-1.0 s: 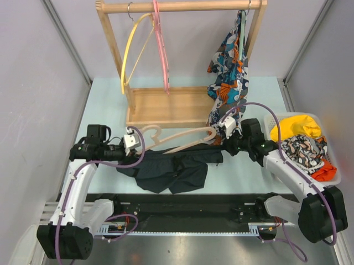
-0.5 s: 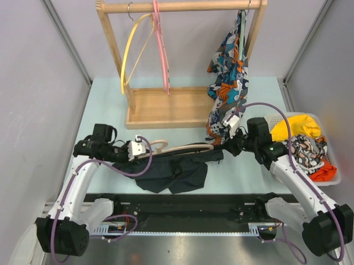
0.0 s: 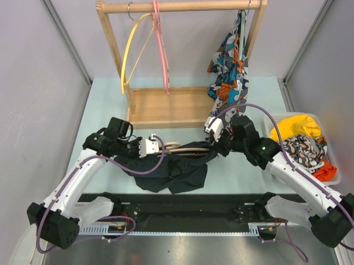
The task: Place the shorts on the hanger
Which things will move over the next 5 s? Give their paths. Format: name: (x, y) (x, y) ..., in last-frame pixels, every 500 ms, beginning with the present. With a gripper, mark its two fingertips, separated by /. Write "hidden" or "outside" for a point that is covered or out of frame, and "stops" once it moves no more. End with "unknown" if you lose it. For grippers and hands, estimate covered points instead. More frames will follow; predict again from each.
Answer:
dark shorts: (168, 168) (168, 168) (171, 170) (176, 169) (186, 162) (196, 134) (203, 96) (206, 83) (206, 81) (209, 82) (211, 88)
beige hanger: (171, 150) (171, 151) (171, 153) (176, 152) (192, 141) (208, 100) (217, 55) (222, 36) (224, 32) stops
colourful patterned shorts: (229, 77) (229, 77) (229, 77) (229, 77) (229, 77) (229, 77) (232, 79) (233, 81) (233, 81) (233, 81) (233, 84)
robot's left gripper: (143, 157)/(143, 158) (144, 158)/(144, 159) (145, 160)/(145, 162) (144, 158)/(144, 166) (140, 135)/(145, 153) (136, 121)/(149, 141) (136, 124)/(149, 144) (137, 130)/(149, 150) (136, 132)/(148, 153) (136, 134)/(149, 154) (138, 135)/(150, 152)
robot's right gripper: (210, 146)/(210, 145) (200, 154)/(203, 138) (187, 157)/(186, 152) (195, 157)/(195, 157) (207, 149)/(207, 149) (221, 119)/(221, 119) (218, 75)/(219, 75) (220, 54)/(221, 54) (221, 49)/(221, 49) (212, 47)/(226, 47) (214, 45)/(240, 40)

